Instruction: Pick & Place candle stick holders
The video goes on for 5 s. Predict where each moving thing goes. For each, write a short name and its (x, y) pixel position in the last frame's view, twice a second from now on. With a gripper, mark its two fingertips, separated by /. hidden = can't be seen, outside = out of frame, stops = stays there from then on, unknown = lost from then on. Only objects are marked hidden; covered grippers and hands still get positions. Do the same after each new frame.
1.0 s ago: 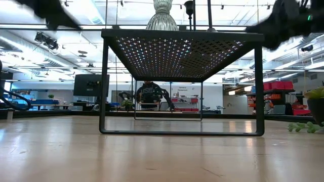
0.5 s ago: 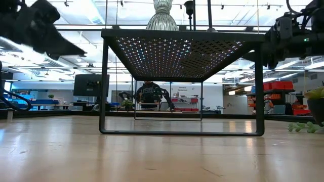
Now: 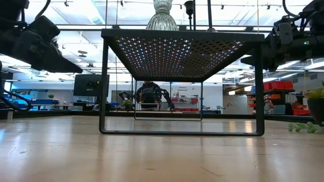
robot's left gripper: (81, 71)/(81, 71) (81, 71)/(81, 71) (82, 60)/(82, 59) (87, 47)/(87, 46) (88, 50)/(88, 49) (88, 52)/(88, 51) (88, 52)/(88, 52) (78, 39)/(77, 38) (80, 37)/(79, 36) stops
robot's right gripper: (240, 52)/(240, 61) (240, 52)/(240, 61) (242, 44)/(242, 54) (253, 21)/(250, 35) (249, 31)/(248, 43) (256, 38)/(247, 49) (260, 41)/(248, 50) stops

